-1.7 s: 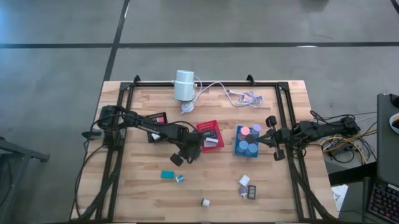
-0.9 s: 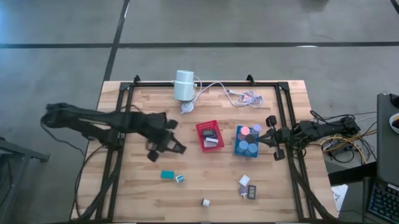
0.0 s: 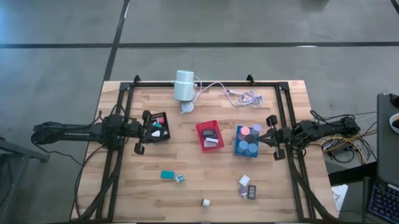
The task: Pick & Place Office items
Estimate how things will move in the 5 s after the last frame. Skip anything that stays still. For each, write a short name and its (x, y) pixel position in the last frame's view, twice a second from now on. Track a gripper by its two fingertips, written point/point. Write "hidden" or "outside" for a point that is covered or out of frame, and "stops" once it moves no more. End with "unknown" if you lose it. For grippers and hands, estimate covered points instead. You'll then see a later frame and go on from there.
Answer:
dark rectangular ink pad: (163, 131) (164, 124) (169, 118) (198, 121) (210, 131) (210, 133) stops
robot's left gripper: (164, 132)/(163, 137) (164, 133)/(163, 138) (169, 119)/(169, 124) (198, 120)/(198, 125) (210, 130)/(211, 134) (210, 132)/(210, 136) (210, 130)/(210, 139) (196, 121)/(196, 129) (168, 124)/(168, 124) (162, 126)/(162, 126) (163, 129)/(163, 129)

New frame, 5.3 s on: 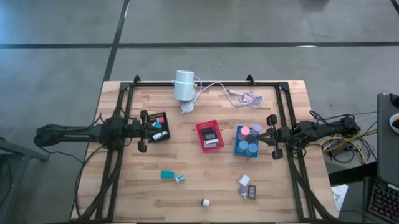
robot's right gripper: (255, 138)/(255, 138) (255, 138)/(255, 138) (256, 139)/(256, 139) (247, 158)/(246, 158) (244, 182)/(243, 181) (243, 199)/(241, 190) (247, 198)/(244, 186) (244, 199)/(242, 188) (244, 198)/(242, 187) (244, 197)/(242, 188) (244, 197)/(243, 191)

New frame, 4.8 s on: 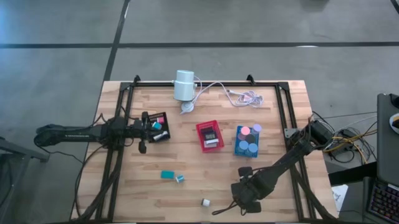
purple and white stamp: hidden hidden (234, 160) (238, 153) (244, 144) (250, 136) (249, 132) (234, 133) (214, 140) (207, 141) (203, 134)
robot's left gripper: (163, 132)/(163, 133) (163, 132)/(163, 133) (163, 132)/(163, 133) (163, 132)/(163, 132) (163, 130)/(163, 130) (163, 129)/(163, 129) (163, 130)/(163, 130) (163, 126)/(163, 126) (165, 126)/(165, 130) (178, 119)/(178, 131) (193, 120)/(193, 133)
robot's right gripper: (244, 196)/(243, 191) (238, 195)/(237, 189) (234, 171)/(232, 164) (247, 142)/(246, 136) (256, 135)/(255, 129) (254, 138)/(253, 131) (255, 136)/(254, 130) (236, 136)/(236, 130) (215, 143)/(215, 137) (209, 145)/(209, 138) (205, 138)/(205, 131)

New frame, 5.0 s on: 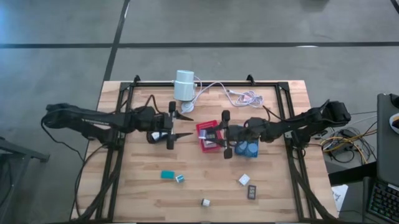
purple and white stamp: (203, 134) (203, 134) (203, 134) (203, 134) (203, 134) (203, 134) (203, 133) (200, 133) (179, 129) (168, 131) (166, 131)
robot's left gripper: (193, 120)/(193, 133) (200, 126)/(197, 142) (203, 125)/(200, 141) (204, 128)/(202, 140) (203, 131)/(202, 137) (202, 131)/(201, 137) (202, 131)/(201, 137) (200, 130)/(199, 136) (179, 126)/(177, 133) (168, 128)/(167, 134) (166, 129)/(165, 135)
robot's right gripper: (205, 138)/(205, 131) (205, 138)/(205, 131) (205, 138)/(205, 131) (205, 138)/(205, 132) (206, 139)/(205, 132) (206, 139)/(205, 131) (206, 138)/(206, 129) (211, 136)/(210, 126) (233, 129)/(232, 122) (244, 128)/(244, 128) (246, 125)/(246, 125)

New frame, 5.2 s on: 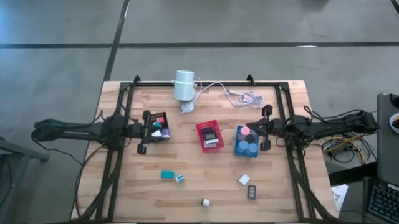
purple and white stamp: (165, 133) (163, 136) (163, 136) (162, 131) (160, 125) (155, 117) (155, 119) hidden hidden hidden hidden
robot's left gripper: (165, 131)/(164, 137) (162, 134)/(161, 140) (161, 134)/(160, 140) (161, 135)/(160, 141) (159, 125)/(159, 130) (153, 115)/(154, 120) (155, 117)/(156, 122) (158, 124)/(159, 129) (159, 127)/(160, 132) stops

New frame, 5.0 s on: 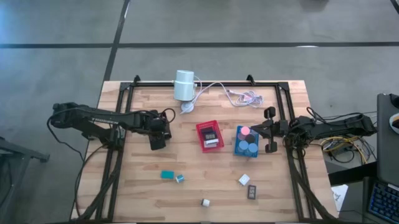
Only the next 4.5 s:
robot's left gripper: (161, 128)/(162, 134) (161, 127)/(162, 134) (160, 125)/(161, 134) (158, 120)/(160, 130) (160, 125)/(159, 130) (160, 129)/(160, 130) (159, 136)/(159, 136) stops

